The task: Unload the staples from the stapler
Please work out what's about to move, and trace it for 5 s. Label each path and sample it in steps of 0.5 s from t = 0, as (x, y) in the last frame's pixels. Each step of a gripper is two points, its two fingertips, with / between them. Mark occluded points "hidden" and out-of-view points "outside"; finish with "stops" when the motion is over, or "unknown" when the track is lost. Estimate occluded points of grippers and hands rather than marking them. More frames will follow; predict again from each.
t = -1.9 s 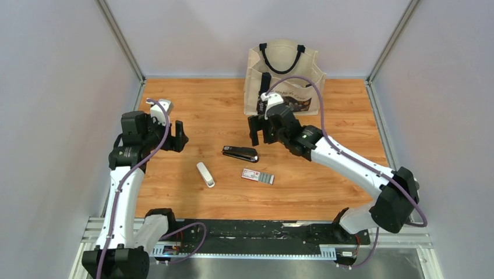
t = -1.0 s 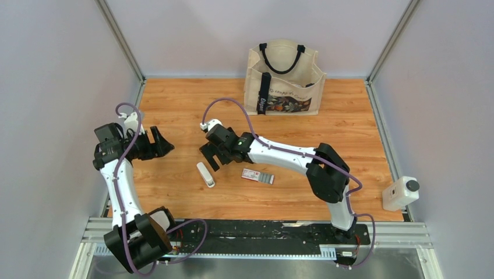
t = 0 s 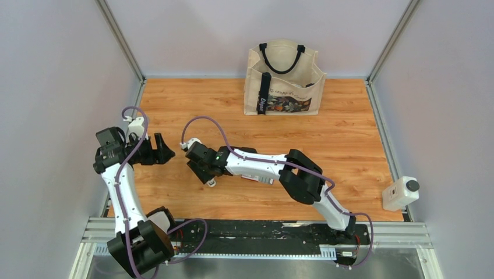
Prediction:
white stapler: (205, 174) (206, 172) (205, 159) (198, 163) (196, 160) (196, 160) (200, 165) (200, 169) (198, 169) (201, 163) (197, 165)
robot's left gripper: (158, 154)/(174, 153) (164, 152)/(179, 155) (177, 157)/(190, 165) (178, 159)/(189, 170) (182, 162)/(192, 175) (183, 167)/(188, 175) (179, 162)/(181, 165) (182, 166)/(183, 168) (180, 157)/(186, 165) (185, 152)/(193, 165) (172, 134)/(188, 144)
robot's right gripper: (203, 177)/(210, 172) (206, 173)/(211, 169) (207, 160)/(212, 158) (200, 163)/(206, 162) (195, 160)/(200, 158) (194, 160)/(199, 159) (198, 171)/(203, 170) (200, 183)/(206, 180) (200, 181)/(206, 177) (205, 168)/(210, 164) (199, 171)/(205, 168)

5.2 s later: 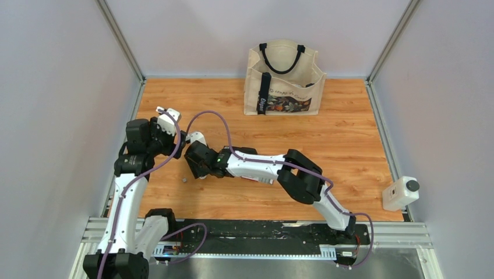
black stapler: (240, 153) (240, 153) (240, 153) (240, 153) (240, 153) (240, 153) (240, 153) (240, 153) (239, 153) (234, 148) (228, 140)
robot's left gripper: (169, 135)/(186, 143) (173, 138)/(190, 146) (196, 143)/(208, 156) (202, 150)/(212, 163) (199, 157)/(208, 171) (197, 144)/(210, 159) (190, 143)/(206, 155) (195, 144)/(208, 154) (195, 143)/(209, 154) (197, 143)/(210, 155) (205, 145)/(217, 158)
robot's right gripper: (195, 171)/(204, 166) (201, 173)/(214, 164) (240, 133)/(257, 124) (244, 154)/(258, 141) (245, 156)/(257, 143) (245, 154)/(258, 142) (241, 158)/(251, 146) (242, 154)/(248, 147) (245, 156)/(248, 152) (233, 151)/(238, 148) (233, 144)/(238, 142)

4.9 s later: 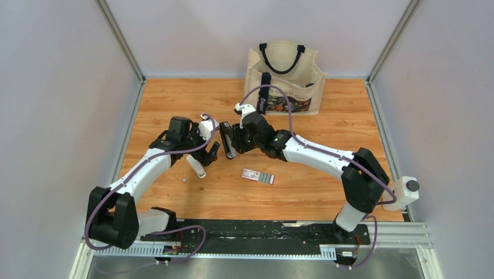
black stapler: (228, 140) (228, 141) (226, 140) (227, 141) (227, 146) (229, 154) (233, 158) (235, 159) (234, 144) (233, 140) (231, 141)
robot's left gripper: (204, 145)/(217, 158) (211, 149)/(220, 163) (212, 150)/(220, 165) (214, 151)/(219, 160) (211, 153)/(212, 156) (212, 153)/(213, 155) (214, 149)/(215, 151) (213, 146)/(213, 148) (214, 143)/(216, 148) (210, 144)/(212, 150) (205, 151)/(208, 156)
robot's right gripper: (233, 144)/(238, 142) (233, 145)/(238, 144) (228, 144)/(234, 144) (229, 148)/(234, 147) (229, 162)/(235, 160) (230, 172)/(236, 170) (235, 176)/(240, 174) (236, 178)/(242, 176) (239, 144)/(245, 143) (232, 133)/(238, 131) (227, 137)/(232, 135)

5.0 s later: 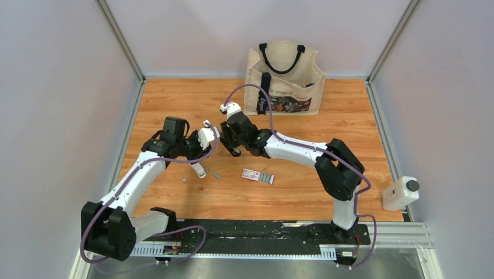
white stapler: (196, 166) (196, 166) (196, 166) (196, 166) (194, 168) (189, 167) (181, 166) stops
robot's left gripper: (205, 150)/(208, 156) (210, 160)/(211, 166) (207, 153)/(207, 159) (207, 159)/(205, 164) (209, 168)/(206, 171) (212, 161)/(201, 172) (213, 164)/(204, 172) (214, 165)/(207, 171) (212, 169)/(206, 173) (212, 171)/(208, 174) (213, 171)/(211, 172)
robot's right gripper: (227, 137)/(232, 135) (228, 134)/(235, 131) (229, 137)/(241, 132) (239, 137)/(251, 132) (243, 139)/(255, 135) stops

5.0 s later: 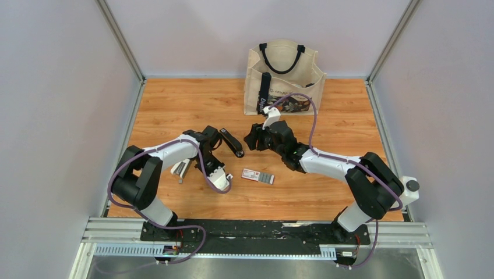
robot's left gripper: (213, 171)/(211, 172) (217, 160)/(216, 162) (233, 133)/(233, 134) (246, 105)/(246, 105) (244, 109)/(244, 110) (245, 112)/(244, 112) (245, 113)/(245, 113) (247, 113)/(243, 116) (243, 106)/(251, 114) (215, 142)/(227, 152) (210, 145)/(222, 156)
robot's right gripper: (245, 138)/(255, 136) (245, 138)/(255, 135) (252, 128)/(263, 124) (251, 135)/(260, 129) (243, 124)/(250, 119) (241, 120)/(245, 117) (242, 118)/(244, 118) (247, 123)/(248, 122) (260, 149)/(262, 148) (259, 169)/(262, 169) (259, 171)/(261, 171)

